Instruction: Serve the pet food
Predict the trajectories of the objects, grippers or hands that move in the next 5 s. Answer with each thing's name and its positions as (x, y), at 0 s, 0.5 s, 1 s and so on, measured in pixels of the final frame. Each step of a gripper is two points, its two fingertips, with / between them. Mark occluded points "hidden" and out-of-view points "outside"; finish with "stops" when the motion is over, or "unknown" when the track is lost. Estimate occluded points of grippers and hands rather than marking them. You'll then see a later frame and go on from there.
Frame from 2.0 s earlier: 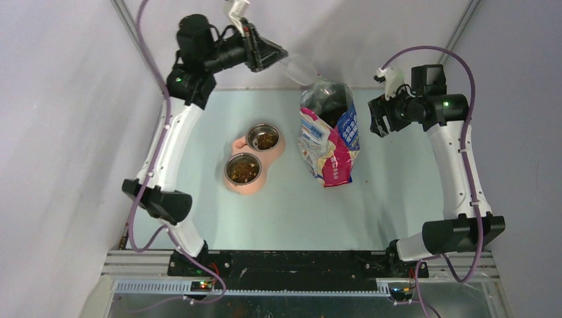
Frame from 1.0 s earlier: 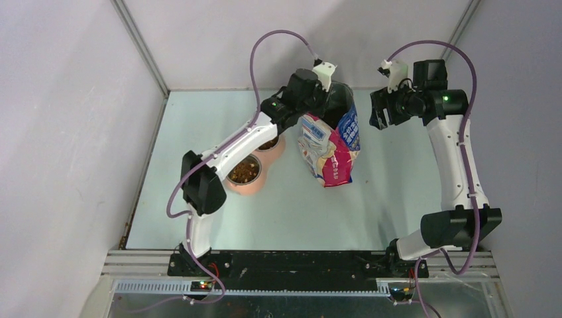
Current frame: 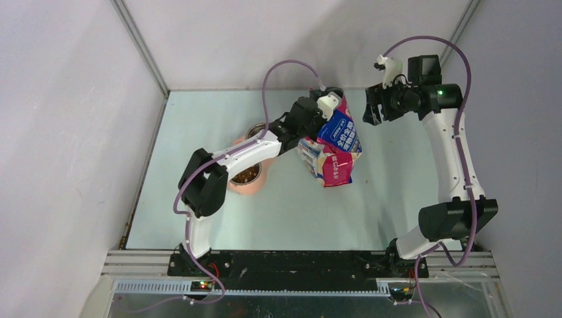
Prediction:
clear plastic scoop: hidden hidden (327, 118) (325, 116) (323, 114) (320, 110) (319, 106) (322, 100) (320, 98) (318, 102) (315, 102)
robot's left gripper: (326, 127)/(329, 130) (326, 124)/(329, 126) (331, 123)/(334, 124) (330, 120)/(332, 120) (329, 118)/(330, 118) (327, 116)/(329, 116) (324, 110)/(326, 110) (318, 95)/(320, 94) (309, 85)/(311, 83) (309, 95)/(312, 95) (307, 91)/(310, 91)
robot's right gripper: (364, 119)/(380, 112) (367, 119)/(384, 112) (372, 119)/(390, 111) (371, 120)/(388, 113) (370, 120)/(387, 113) (369, 120)/(386, 113) (369, 120)/(386, 113) (371, 122)/(388, 114) (373, 122)/(390, 114) (373, 124)/(390, 116) (355, 93)/(368, 79)

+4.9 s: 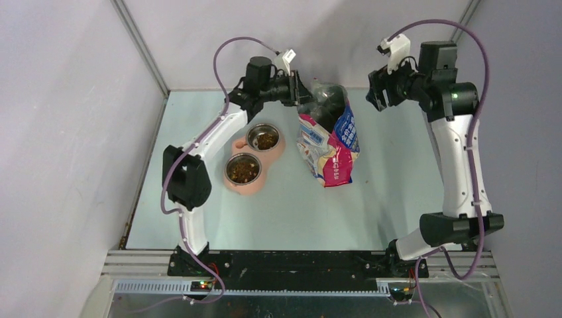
robot's left gripper: (313, 99)/(316, 99) (299, 76)/(302, 77) (303, 79)/(306, 80) (305, 80)/(307, 81) (306, 80)/(308, 81) (305, 82)/(308, 84) (305, 84)/(307, 85) (306, 87)/(309, 88) (322, 110)/(326, 111) (327, 127)/(331, 129) (331, 127)/(334, 126)
robot's right gripper: (367, 97)/(383, 85) (329, 99)/(335, 89) (319, 94)/(323, 85) (316, 92)/(316, 91) (317, 92)/(317, 92) (319, 91)/(319, 91) (319, 97)/(322, 91) (356, 97)/(370, 83) (373, 117)/(388, 111) (369, 124)/(383, 120) (370, 126)/(384, 121)

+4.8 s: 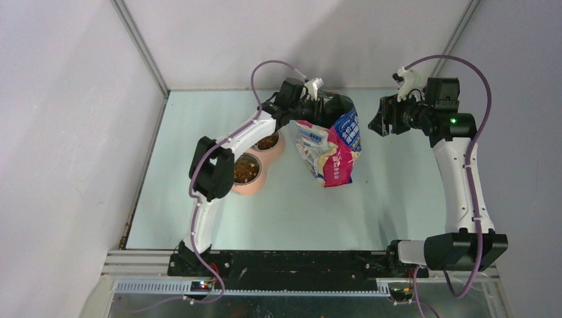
clear plastic scoop: hidden hidden (320, 108) (320, 107) (314, 103) (313, 101) (313, 100) (313, 100) (312, 102) (307, 93) (275, 85)
robot's left gripper: (332, 128)/(335, 128) (329, 124)/(332, 123) (325, 112)/(327, 111) (311, 98)/(313, 96) (296, 90)/(297, 88) (298, 89)/(300, 86) (294, 92)/(296, 89) (294, 91)/(294, 87) (295, 96)/(294, 92) (288, 87)/(287, 83) (256, 80)/(255, 76)
robot's right gripper: (370, 125)/(384, 120) (370, 127)/(384, 122) (371, 126)/(385, 121) (380, 130)/(394, 124) (385, 137)/(400, 131) (386, 140)/(401, 135) (387, 141)/(402, 135) (387, 142)/(402, 136) (389, 146)/(404, 141) (388, 143)/(402, 138) (384, 141)/(398, 136)

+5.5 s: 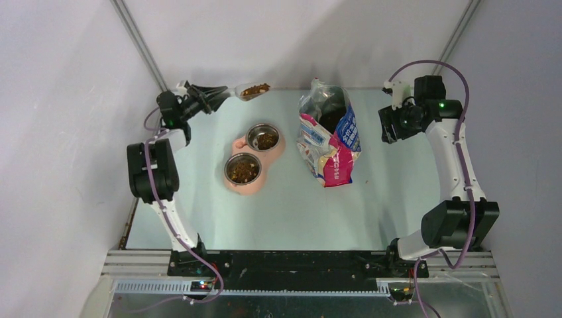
clear plastic scoop: (245, 91) (241, 105) (243, 116) (246, 126) (250, 130) (253, 129) (251, 125) (258, 123) (264, 126) (259, 127) (270, 133)
robot's left gripper: (229, 91)/(227, 88) (223, 104)/(222, 101) (226, 117)/(226, 114) (228, 124)/(228, 121) (235, 122)/(237, 119) (245, 116)/(249, 115) (249, 116)/(253, 117) (256, 105)/(260, 105) (260, 114)/(264, 114) (254, 115)/(258, 115) (264, 113)/(266, 113)

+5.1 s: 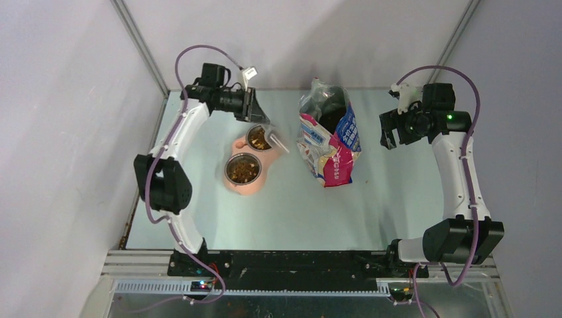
clear plastic scoop: (273, 134) (277, 193) (277, 194) (278, 187) stops
robot's left gripper: (267, 122)/(270, 122) (279, 175)/(281, 176) (278, 174)/(285, 175) (275, 161)/(284, 165) (278, 111)/(290, 121) (293, 101)/(307, 108) (295, 109)/(308, 115) (327, 108)/(338, 124) (343, 120)/(352, 132) (340, 124)/(340, 124) (305, 110)/(305, 110)
robot's right gripper: (382, 142)/(403, 134) (379, 141)/(399, 133) (377, 140)/(397, 133) (376, 126)/(396, 119) (362, 80)/(383, 70) (329, 75)/(347, 65) (316, 85)/(330, 75) (327, 83)/(328, 83) (331, 82)/(331, 82) (342, 83)/(342, 83) (360, 112)/(363, 111)

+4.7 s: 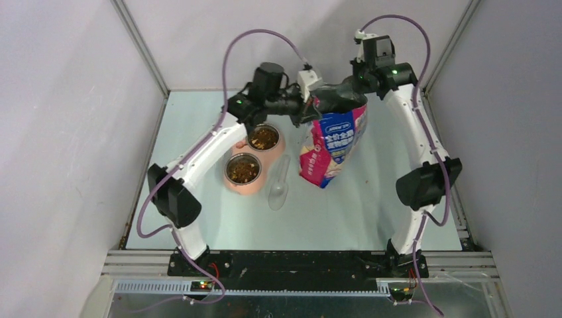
pink and blue cat food bag: (333, 133) (338, 137) (338, 137) (338, 137) (339, 143) (339, 148) stops
robot's left gripper: (322, 116)/(322, 116) (302, 109)/(307, 122) (301, 108)/(309, 127) (313, 117)/(316, 127) (306, 120)/(306, 120) (297, 120)/(297, 120) (305, 105)/(306, 121) (304, 123)/(304, 123) (303, 121)/(303, 121) (313, 115)/(314, 125) (311, 116)/(311, 116)
robot's right gripper: (357, 87)/(357, 87) (351, 106)/(362, 104) (373, 109)/(385, 91) (371, 117)/(375, 102) (381, 111)/(381, 111) (389, 128)/(389, 128) (375, 132)/(378, 123) (381, 129)/(381, 129) (376, 131)/(378, 127) (360, 129)/(361, 123) (369, 124)/(369, 124)

